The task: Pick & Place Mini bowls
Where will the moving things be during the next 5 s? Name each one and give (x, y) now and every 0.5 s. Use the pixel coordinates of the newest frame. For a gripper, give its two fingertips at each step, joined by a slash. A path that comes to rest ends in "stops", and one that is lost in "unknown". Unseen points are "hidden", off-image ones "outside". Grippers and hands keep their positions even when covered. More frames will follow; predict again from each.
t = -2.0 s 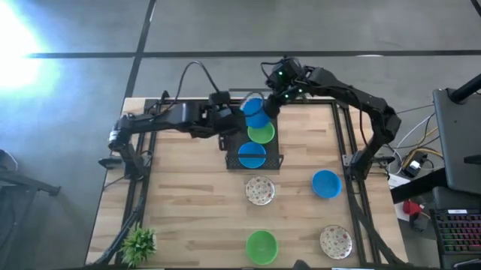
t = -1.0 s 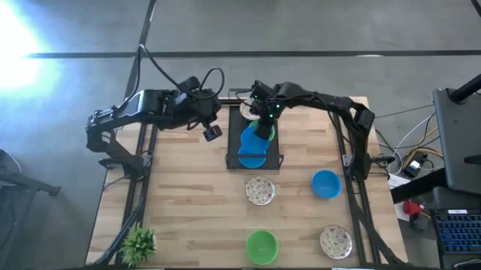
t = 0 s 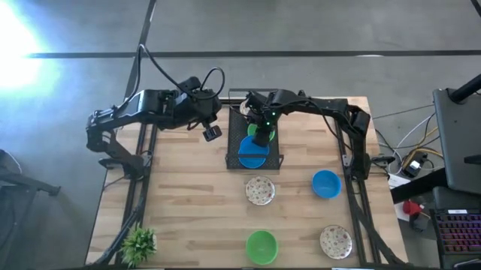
robot's left gripper: (218, 102)/(220, 107) (218, 102)/(220, 107) (218, 102)/(220, 107) (218, 102)/(220, 107) (218, 102)/(220, 107) (218, 102)/(220, 107) (218, 102)/(220, 107) (218, 102)/(220, 107) (218, 102)/(220, 107) (218, 102)/(220, 107) (227, 129)/(228, 134)
robot's right gripper: (258, 139)/(258, 138) (257, 139)/(257, 139) (257, 139)/(257, 139) (257, 140)/(257, 140) (256, 143)/(257, 140) (252, 140)/(253, 138) (253, 142)/(253, 142) (252, 138)/(252, 138) (252, 140)/(252, 140) (263, 122)/(263, 122) (284, 118)/(284, 118)

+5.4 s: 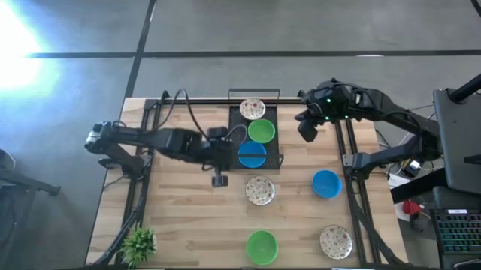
white floral mini bowl: (260, 191) (260, 191) (260, 191) (260, 191) (260, 191) (260, 191) (260, 191) (260, 191) (261, 192) (261, 179) (253, 143)
robot's left gripper: (237, 155)/(237, 160) (242, 177)/(244, 180) (237, 182)/(240, 183) (242, 184)/(245, 185) (245, 183)/(248, 184) (247, 186)/(250, 187) (248, 187)/(251, 188) (248, 187)/(248, 187) (252, 189)/(252, 189) (251, 176)/(251, 176) (243, 137)/(243, 137)

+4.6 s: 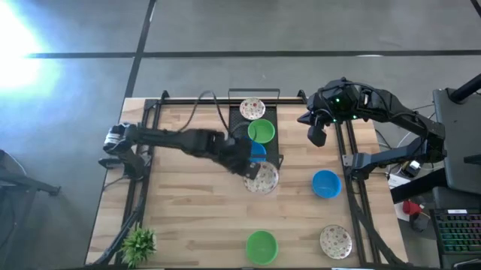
white floral mini bowl: (261, 177) (252, 138) (247, 110) (249, 107) (251, 105) stops
robot's left gripper: (251, 172)/(251, 172) (242, 132)/(242, 132) (232, 103)/(232, 103) (238, 104)/(238, 104) (240, 104)/(240, 104) (241, 102)/(241, 102) (241, 103)/(242, 103) stops

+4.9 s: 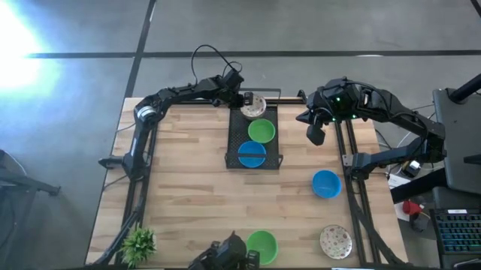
robot's left gripper: (243, 105)/(243, 105) (243, 105)/(245, 105) (243, 107)/(245, 107) (243, 105)/(245, 105) (241, 106)/(243, 106) (242, 106)/(243, 106) (242, 107)/(245, 107) (241, 106)/(244, 106) (242, 100)/(245, 101) (244, 97)/(246, 100) (249, 125)/(251, 129)
robot's right gripper: (296, 119)/(296, 119) (296, 119)/(296, 119) (296, 119)/(296, 119) (296, 119)/(296, 119) (296, 119)/(296, 119) (296, 119)/(296, 119) (296, 119)/(296, 119) (296, 119)/(296, 119) (297, 120)/(297, 120) (309, 129)/(309, 129) (319, 150)/(319, 150)

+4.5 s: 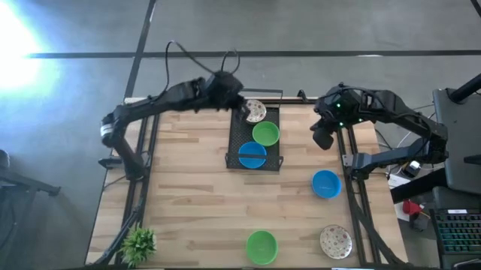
blue mini bowl: (326, 184) (326, 184) (326, 184) (326, 184) (326, 184) (325, 184) (326, 182) (323, 172) (311, 149) (289, 122) (270, 123)
robot's left gripper: (244, 97)/(246, 100) (249, 125)/(251, 129) (242, 127)/(244, 131) stops
robot's right gripper: (309, 129)/(309, 129) (319, 150)/(319, 150) (323, 173)/(323, 173) (318, 179)/(319, 179) (311, 183)/(316, 182) (308, 185)/(313, 185) (310, 186)/(313, 185) (314, 181)/(314, 181) (306, 154)/(306, 154) (288, 131)/(288, 131) (273, 134)/(273, 134)

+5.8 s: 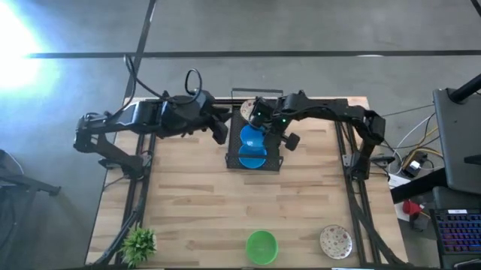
blue mini bowl: (254, 136) (253, 144) (250, 147) (248, 149) stops
robot's left gripper: (229, 109)/(232, 112) (225, 105)/(229, 108) (225, 104)/(228, 107) (225, 104)/(228, 107) (225, 104)/(228, 107) (225, 104)/(228, 107) (225, 104)/(228, 107) (224, 105)/(227, 109) (229, 121)/(230, 126) (231, 159)/(231, 164) (240, 189)/(240, 195)
robot's right gripper: (267, 144)/(267, 144) (266, 149)/(266, 149) (264, 155)/(264, 155) (259, 154)/(259, 154) (260, 155)/(257, 153) (258, 151)/(254, 147) (259, 151)/(257, 149) (261, 149)/(260, 147) (273, 129)/(273, 128) (289, 153)/(289, 152) (300, 169)/(299, 167)

